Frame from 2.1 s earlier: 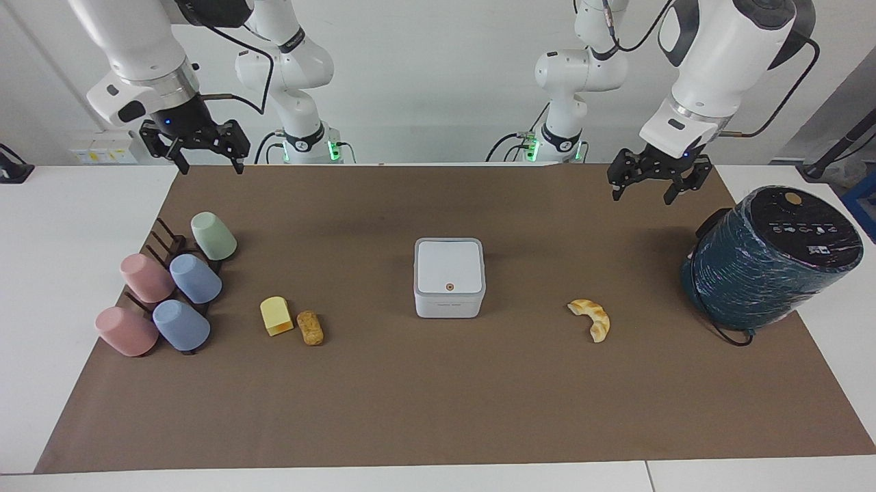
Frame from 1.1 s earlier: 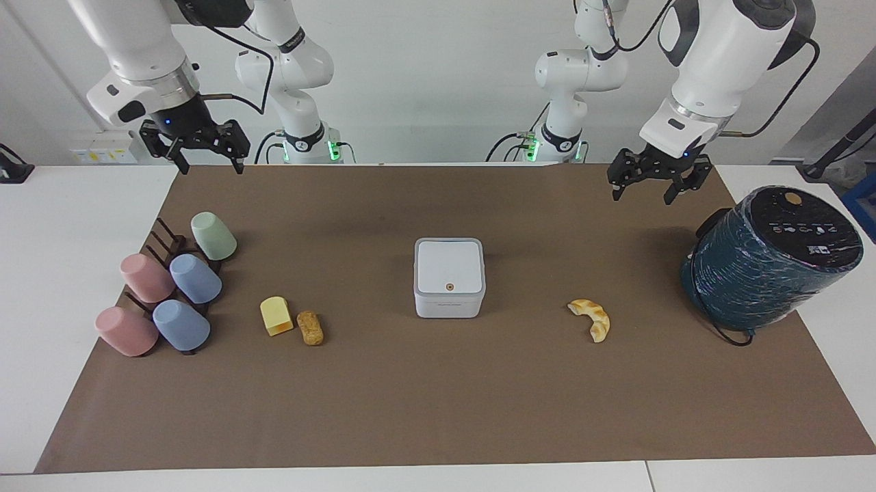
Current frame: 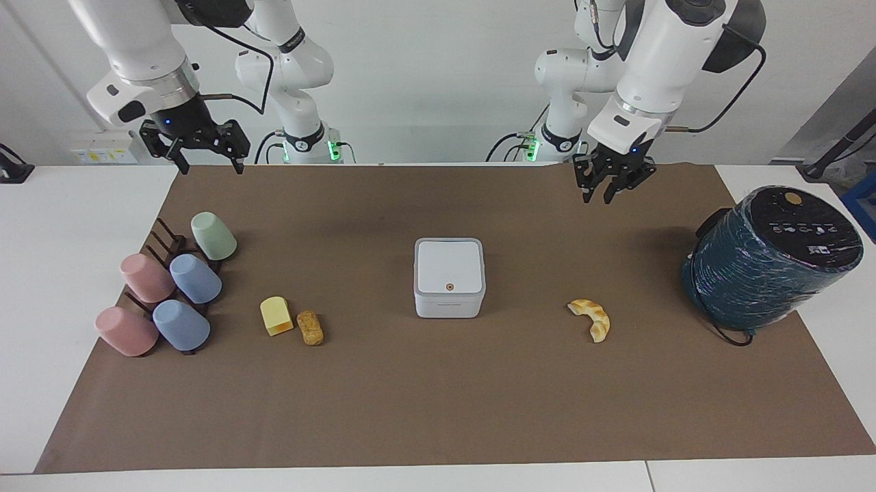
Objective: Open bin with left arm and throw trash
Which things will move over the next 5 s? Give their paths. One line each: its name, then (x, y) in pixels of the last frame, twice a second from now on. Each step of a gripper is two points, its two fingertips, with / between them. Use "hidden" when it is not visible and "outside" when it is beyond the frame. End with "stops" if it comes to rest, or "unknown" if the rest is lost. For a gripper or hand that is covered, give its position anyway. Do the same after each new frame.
robot's left gripper: (587, 199)/(609, 200) (553, 204)/(554, 204) (508, 228)/(509, 228) (479, 251)/(479, 251) (467, 265)/(467, 264) (454, 276)/(454, 276) (447, 278)/(447, 277) (445, 277)/(446, 277) (446, 277)/(446, 277) (469, 262)/(470, 262) (528, 265)/(528, 265)
robot's right gripper: (188, 171)/(239, 171) (188, 171)/(239, 171) (183, 175)/(234, 175) (181, 178)/(232, 179) (176, 177)/(226, 181) (180, 180)/(230, 183) (209, 241)/(258, 241) (245, 315)/(288, 303) (256, 327)/(293, 308) (268, 323)/(289, 312) (278, 313)/(282, 311)

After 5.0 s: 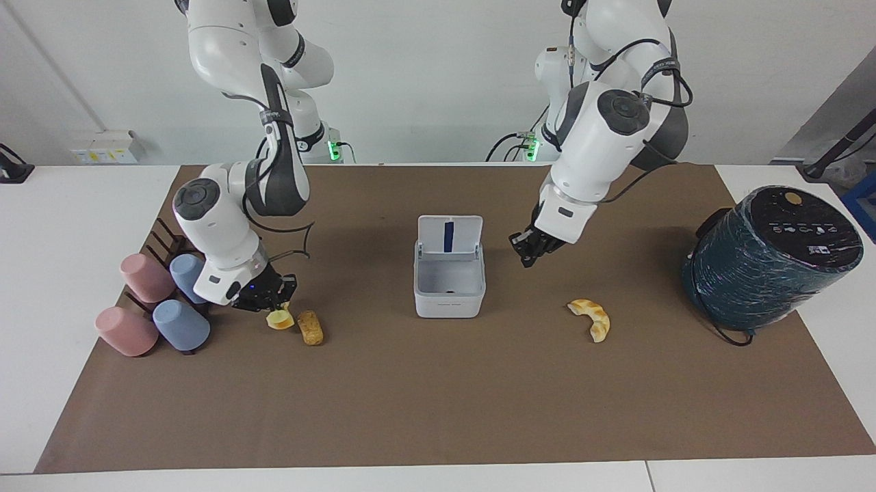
yellow cheese wedge: (279, 316) (344, 279) (413, 270) (444, 268) (444, 268) (435, 267) (440, 279) stops
croissant: (593, 318) (593, 318) (593, 318) (592, 318) (590, 319) (589, 320) (575, 309) (520, 292) (468, 275) stops
robot's left gripper: (526, 264)/(526, 264) (566, 281)/(587, 277) (580, 301)/(609, 296) (591, 327)/(617, 321) (589, 327)/(603, 324) (596, 326)/(599, 325) (586, 316)/(589, 315) (523, 298)/(525, 297) (469, 277)/(472, 277) (458, 269)/(465, 267) (459, 265)/(483, 258)
robot's right gripper: (277, 314)/(281, 312) (344, 273)/(347, 272) (417, 267)/(420, 266) (443, 265)/(447, 264) (441, 266)/(458, 262) (429, 265)/(468, 256) (429, 265)/(469, 257) (353, 291)/(397, 281) (293, 320)/(333, 299) (296, 346)/(329, 320) (291, 342)/(323, 317)

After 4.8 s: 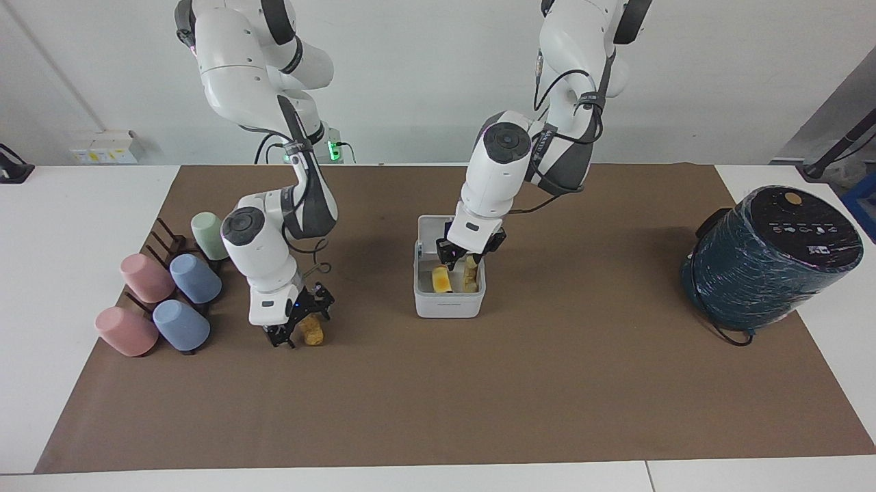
brown bread roll: (311, 328) (311, 328) (311, 328) (351, 283) (419, 264) (444, 268) (461, 274) stops
robot's left gripper: (452, 268)/(474, 263) (486, 260)/(510, 252) (556, 245)/(584, 241) (612, 213)/(646, 214) (610, 203)/(656, 204) (610, 207)/(657, 208) stops
robot's right gripper: (293, 345)/(325, 320) (295, 341)/(325, 318) (300, 334)/(316, 324) (341, 289)/(359, 280) (414, 267)/(432, 260) (440, 273)/(457, 267) (434, 272)/(468, 260) (380, 284)/(424, 273) (263, 271)/(315, 272) (182, 215)/(236, 219) (147, 170)/(199, 173)

